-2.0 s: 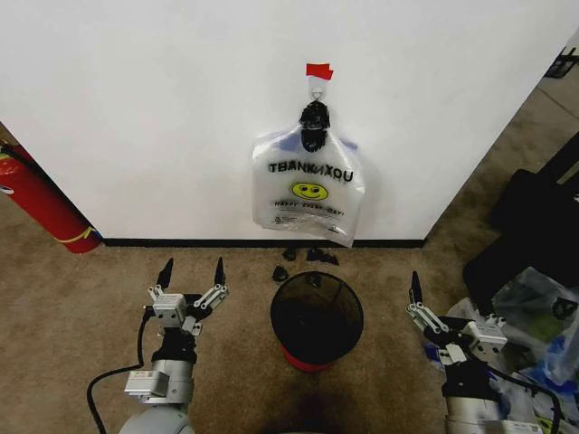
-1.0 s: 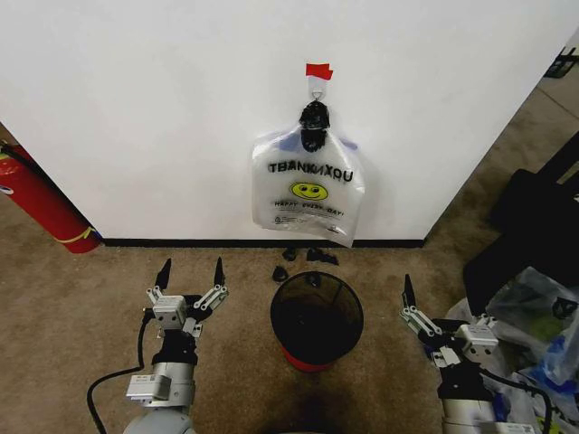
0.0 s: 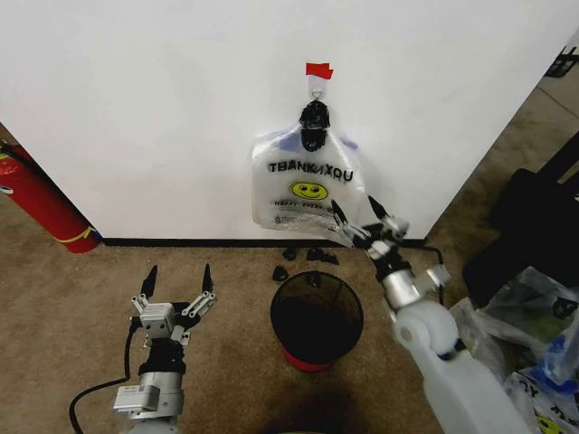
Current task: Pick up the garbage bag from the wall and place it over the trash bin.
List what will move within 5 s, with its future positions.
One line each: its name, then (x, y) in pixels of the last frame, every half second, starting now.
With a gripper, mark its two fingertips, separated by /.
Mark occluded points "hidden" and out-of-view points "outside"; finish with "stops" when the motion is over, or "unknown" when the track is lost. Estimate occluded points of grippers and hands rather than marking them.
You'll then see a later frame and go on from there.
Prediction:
clear plastic garbage bag with blue handles: (308, 184) (308, 184) (308, 184) (308, 183) (308, 182) (309, 182) (325, 187) (348, 199) (355, 207) (351, 212) (346, 209)
robot's right gripper: (367, 196)/(336, 201) (342, 168)/(315, 166) (322, 143)/(296, 139) (314, 137)/(298, 133) (316, 134)/(316, 134) (320, 158)/(320, 158) (331, 195)/(331, 195) (357, 242)/(357, 242) (372, 292)/(371, 292) (382, 316)/(382, 316) (382, 306)/(382, 306)

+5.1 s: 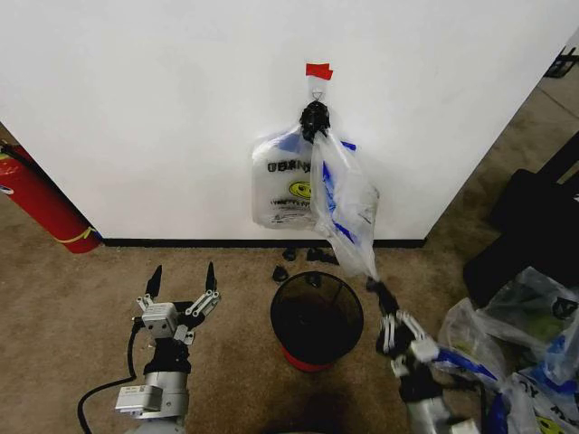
clear plastic garbage bag with blue handles: (345, 206) (345, 203) (347, 203) (349, 203) (351, 203) (358, 200) (365, 198) (357, 200) (339, 205) (333, 205) (328, 204)
robot's left gripper: (162, 267)/(209, 264) (177, 263)/(223, 262) (198, 248)/(244, 252) (308, 199)/(346, 212) (321, 199)/(355, 214) (322, 215)/(352, 229) (338, 223)/(351, 228) (334, 203)/(334, 203) (322, 213)/(322, 213) (316, 220)/(316, 220) (308, 220)/(308, 220)
robot's right gripper: (382, 294)/(382, 294) (394, 255)/(393, 255) (387, 255)/(387, 255) (390, 257)/(390, 257) (391, 258)/(391, 258) (395, 257)/(395, 257) (396, 260)/(396, 260) (398, 260)/(398, 260) (408, 259)/(399, 261) (423, 220)/(392, 235) (366, 199)/(338, 226)

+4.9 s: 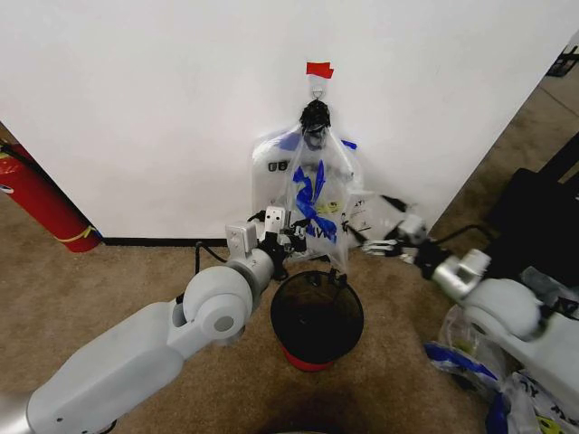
clear plastic garbage bag with blue handles: (328, 204) (325, 203) (323, 203) (324, 204) (323, 222) (322, 237) (318, 224) (314, 222) (317, 242) (321, 264) (318, 279)
robot's left gripper: (308, 220)/(309, 220) (311, 221)/(311, 221) (310, 221)/(310, 221) (290, 212)/(291, 212) (272, 241)/(272, 241) (251, 268)/(251, 268) (226, 238)/(226, 238) (217, 203)/(217, 203) (241, 224)/(241, 224) (261, 255)/(261, 255) (272, 268)/(272, 268)
robot's right gripper: (379, 198)/(350, 225) (328, 205)/(310, 226) (322, 207)/(316, 212) (357, 204)/(357, 204) (391, 233)/(391, 233) (396, 254)/(396, 254) (408, 210)/(408, 210) (412, 214)/(412, 214) (411, 214)/(411, 214) (384, 243)/(384, 243) (371, 260)/(371, 260)

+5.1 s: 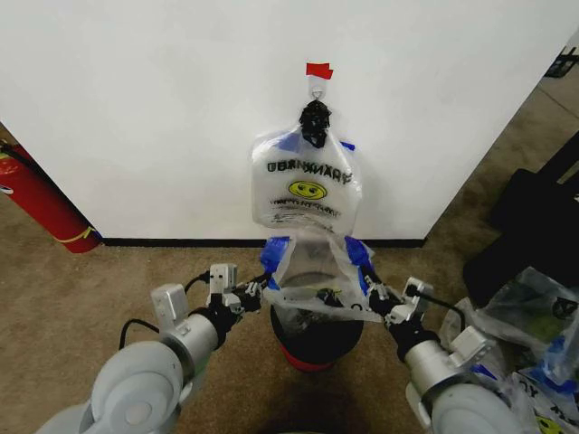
clear plastic garbage bag with blue handles: (318, 282) (318, 296) (319, 308) (321, 321) (323, 325) stops
robot's left gripper: (269, 274)/(269, 274) (263, 299)/(263, 299) (258, 326)/(258, 326) (262, 346)/(262, 346) (265, 339)/(265, 339) (264, 338)/(264, 339) (268, 338)/(274, 339) (248, 346)/(275, 349) (225, 297)/(265, 303) (243, 273)/(277, 289) (281, 246)/(307, 267)
robot's right gripper: (365, 268)/(365, 268) (366, 289)/(366, 289) (382, 332)/(382, 332) (379, 339)/(379, 339) (378, 325)/(378, 325) (380, 318)/(380, 318) (387, 317)/(387, 317) (409, 323)/(392, 323) (469, 313)/(424, 312) (486, 314)/(435, 310) (496, 323)/(441, 317)

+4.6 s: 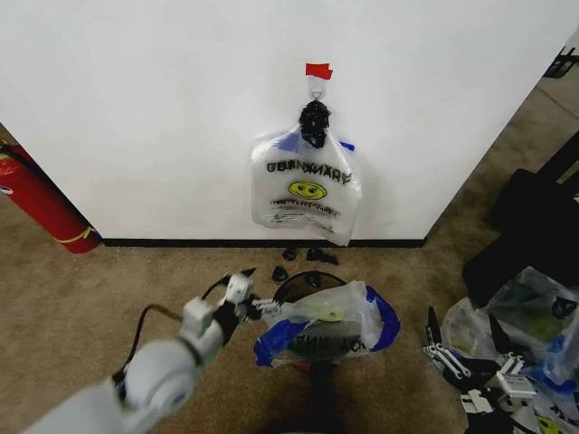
clear plastic garbage bag with blue handles: (327, 325) (327, 325) (327, 325) (327, 325) (334, 325) (334, 317) (327, 313) (321, 306) (318, 307) (313, 315) (313, 315)
black mesh trash bin with red base: (317, 320) (317, 320) (317, 320) (317, 320) (321, 318) (316, 308) (309, 308) (306, 306) (303, 306) (299, 310) (299, 310)
robot's left gripper: (253, 272)/(286, 289) (286, 249)/(311, 269) (286, 257)/(307, 275) (303, 273)/(312, 281) (306, 280)/(307, 281) (298, 284)/(299, 284) (268, 287)/(269, 287) (269, 284)/(270, 283) (266, 295)/(267, 294) (245, 280)/(265, 278) (293, 261)/(331, 277)
robot's right gripper: (488, 316)/(436, 311) (496, 323)/(441, 317) (493, 326)/(439, 319) (493, 328)/(440, 319) (487, 327)/(435, 319) (481, 318)/(431, 310) (478, 312)/(429, 304) (471, 309)/(423, 302) (462, 300)/(415, 294) (461, 298)/(415, 293) (458, 303)/(414, 295)

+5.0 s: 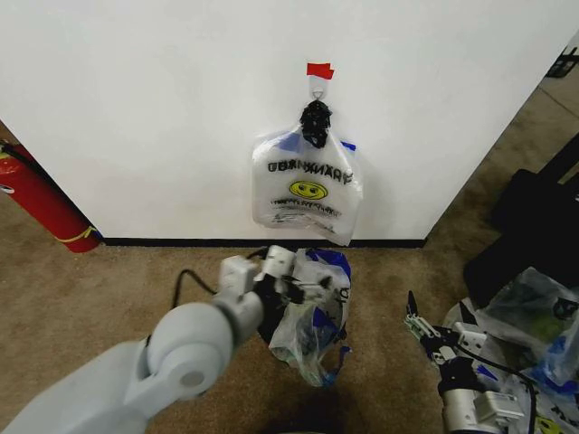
clear plastic garbage bag with blue handles: (313, 315) (312, 315) (312, 315) (310, 315) (309, 316) (310, 316) (312, 315) (315, 312) (316, 308) (318, 304) (318, 296)
black mesh trash bin with red base: (299, 310) (299, 310) (299, 310) (299, 310) (299, 310) (301, 310) (303, 311) (307, 311) (309, 311) (312, 310) (316, 308)
robot's left gripper: (293, 261)/(331, 277) (282, 259)/(313, 276) (291, 273)/(305, 280) (294, 280)/(294, 280) (291, 283)/(291, 283) (301, 288)/(301, 288) (304, 288)/(304, 288) (298, 287)/(298, 287) (293, 285)/(293, 285) (281, 277)/(282, 277) (259, 273)/(259, 273)
robot's right gripper: (458, 303)/(414, 295) (459, 306)/(415, 298) (453, 303)/(410, 296) (440, 307)/(400, 301) (381, 295)/(349, 290) (362, 302)/(331, 296) (355, 306)/(325, 300) (346, 304)/(333, 300) (340, 303)/(340, 303) (345, 307)/(345, 307) (359, 310)/(359, 310)

